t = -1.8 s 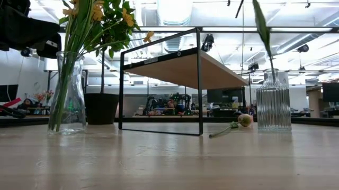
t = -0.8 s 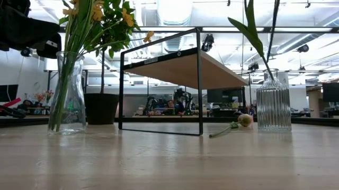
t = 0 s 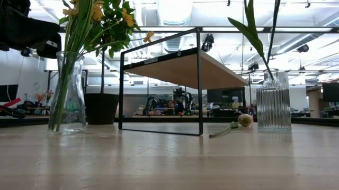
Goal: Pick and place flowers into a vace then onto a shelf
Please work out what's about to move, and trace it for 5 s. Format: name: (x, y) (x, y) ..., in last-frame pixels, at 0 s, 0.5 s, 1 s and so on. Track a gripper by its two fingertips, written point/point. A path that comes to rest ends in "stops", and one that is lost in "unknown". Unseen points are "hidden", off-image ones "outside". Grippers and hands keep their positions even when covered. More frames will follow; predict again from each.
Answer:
ribbed glass vase: (273, 101) (273, 101) (276, 101) (283, 101) stops
bunch of white flowers: (276, 11) (280, 15) (281, 23) (276, 30) stops
robot's right gripper: outside outside (285, 27)/(286, 28) (295, 11)/(294, 20) outside outside outside outside outside (223, 11)/(227, 14) (229, 61)/(240, 62)

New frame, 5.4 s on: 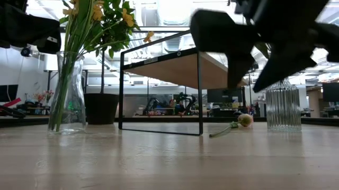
pink tulip: (235, 125) (235, 125) (235, 125) (227, 126) (220, 127) (262, 128) (269, 130) (269, 130) (269, 130) (265, 121) (258, 106)
robot's right gripper: (232, 88)/(253, 90) (223, 104)/(242, 105) (217, 119)/(236, 121) (220, 131)/(236, 132) (237, 138)/(238, 138) (319, 130)/(319, 130) outside (252, 105)/(269, 102) (247, 117)/(263, 112) (267, 137)/(276, 134) (304, 118)/(304, 117)

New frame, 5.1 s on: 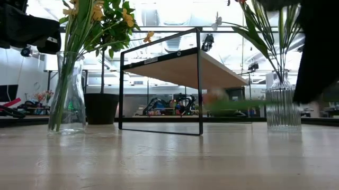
yellow-orange tulip: (262, 45) (262, 45) (262, 45) (262, 45) (262, 45) (262, 45) (264, 45) (266, 44) stops
pink tulip: (257, 103) hidden hidden hidden hidden (318, 3) (312, 8) (305, 13) (292, 14) (283, 21) (278, 25)
robot's left gripper: (58, 27)/(58, 27) (58, 27)/(58, 27) (58, 26)/(58, 26) (58, 25)/(58, 25) (58, 25)/(58, 25) (63, 24)/(63, 24) stops
robot's right gripper: (301, 100)/(301, 100) outside outside outside outside outside outside outside outside outside (268, 8)/(268, 8)

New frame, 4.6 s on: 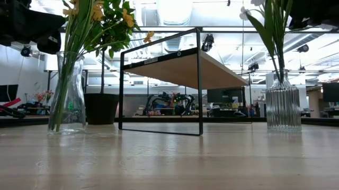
ribbed glass vase: (283, 101) (282, 101) (281, 101) (281, 101) (283, 101) (287, 102) (289, 102) (290, 102) (292, 102) (295, 101) (299, 101)
yellow-orange tulip: (269, 43) (267, 43) (266, 43) (266, 43) (268, 44) (271, 44) (273, 45) (274, 45) (279, 43) (286, 42) (291, 43)
bunch of white flowers: (276, 31) (273, 32) (272, 32) (272, 32) (274, 32) (278, 33) (280, 33) (281, 33) (288, 33) (296, 33) (300, 33)
pink tulip: (281, 22) (277, 26) (275, 29) (274, 31) (277, 29) (281, 24) (283, 22) (285, 26) (292, 29) (298, 29) (302, 30)
robot's right gripper: outside (267, 11)/(267, 11) (262, 30)/(262, 30) (264, 29)/(261, 33) (270, 16)/(264, 24) (272, 10)/(265, 20) outside/(265, 10) (281, 4)/(270, 21) (297, 25)/(285, 40) (311, 23)/(292, 40) (322, 22)/(297, 43)

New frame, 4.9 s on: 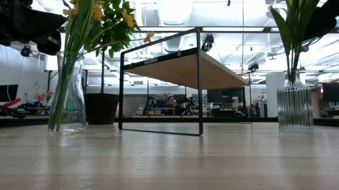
ribbed glass vase: (295, 101) (315, 101) (327, 101) (328, 100) (329, 100) (333, 101) stops
yellow-orange tulip: (288, 42) (304, 44) (314, 46) (323, 45) (331, 44) (331, 44) (328, 46) (326, 48) (324, 50) (321, 50) (318, 51)
bunch of white flowers: (297, 33) (312, 34) (320, 35) (325, 36) (329, 35) (330, 36) (327, 37) (325, 39) (322, 40) (321, 40) (318, 41)
pink tulip: (299, 30) (313, 32) (324, 34) (330, 37) (335, 39) (335, 43) (333, 46) (331, 49) (330, 52) (327, 54) (325, 58)
robot's right gripper: (314, 23)/(293, 42) outside/(314, 33) outside/(316, 28) outside outside outside outside outside outside outside outside

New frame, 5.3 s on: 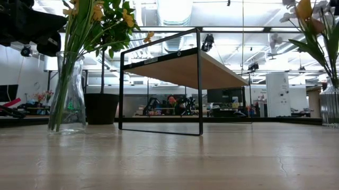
robot's right gripper: outside outside/(330, 8) outside outside outside outside/(304, 9) outside/(302, 13) outside outside outside/(317, 1) outside/(297, 6)

